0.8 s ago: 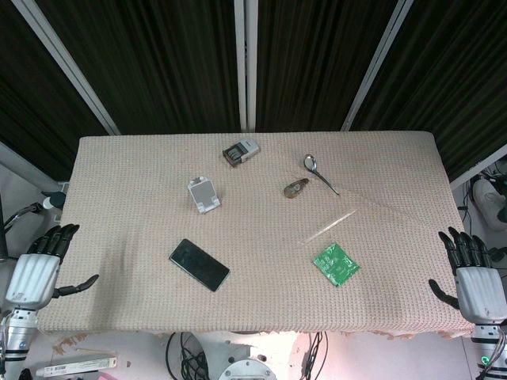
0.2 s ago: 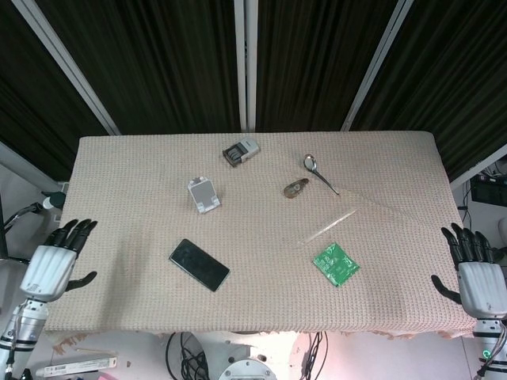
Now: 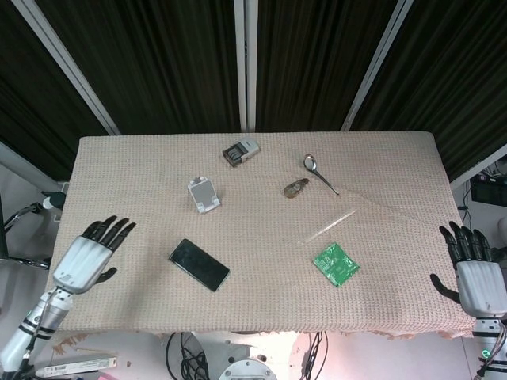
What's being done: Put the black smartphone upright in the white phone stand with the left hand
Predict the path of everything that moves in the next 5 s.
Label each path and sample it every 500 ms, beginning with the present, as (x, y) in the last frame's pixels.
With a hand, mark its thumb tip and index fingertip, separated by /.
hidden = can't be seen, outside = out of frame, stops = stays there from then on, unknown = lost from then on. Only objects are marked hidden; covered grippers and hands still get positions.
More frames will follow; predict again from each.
black smartphone: (200, 265) (200, 265) (200, 265) (200, 265) (200, 265) (200, 266) (200, 266) (197, 264) (189, 236) (187, 206) (197, 186)
left hand: (116, 269)/(135, 223) (181, 282)/(216, 249) (186, 279)/(218, 249) (186, 279)/(216, 249) (188, 278)/(213, 251) (189, 277)/(212, 253) (190, 276)/(211, 252) (188, 275)/(209, 250) (180, 248)/(203, 226) (179, 218)/(206, 204) (189, 199)/(221, 194)
right hand: (431, 275)/(440, 226) (436, 276)/(448, 229) (441, 277)/(455, 230) (442, 277)/(456, 230) (442, 277)/(456, 230) (442, 277)/(455, 230) (442, 277)/(454, 230) (440, 277)/(453, 230) (441, 277)/(453, 230) (444, 278)/(456, 231) (447, 278)/(462, 232)

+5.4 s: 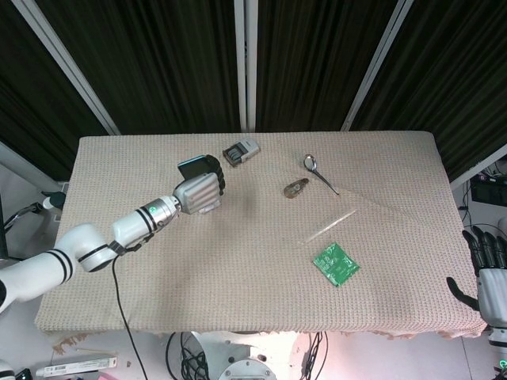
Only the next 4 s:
left hand: (190, 195)/(223, 192) (190, 197)/(221, 195) (191, 199)/(222, 196) (191, 199)/(222, 195) (190, 197)/(221, 193) (189, 198)/(224, 190) (187, 199)/(227, 187) (188, 204)/(230, 190) (191, 211)/(235, 193)
right hand: (448, 278)/(463, 231) (450, 278)/(465, 231) (451, 278)/(468, 231) (452, 278)/(469, 231) (453, 277)/(469, 230) (453, 277)/(470, 230) (454, 277)/(471, 230) (457, 278)/(476, 231) (461, 279)/(482, 234)

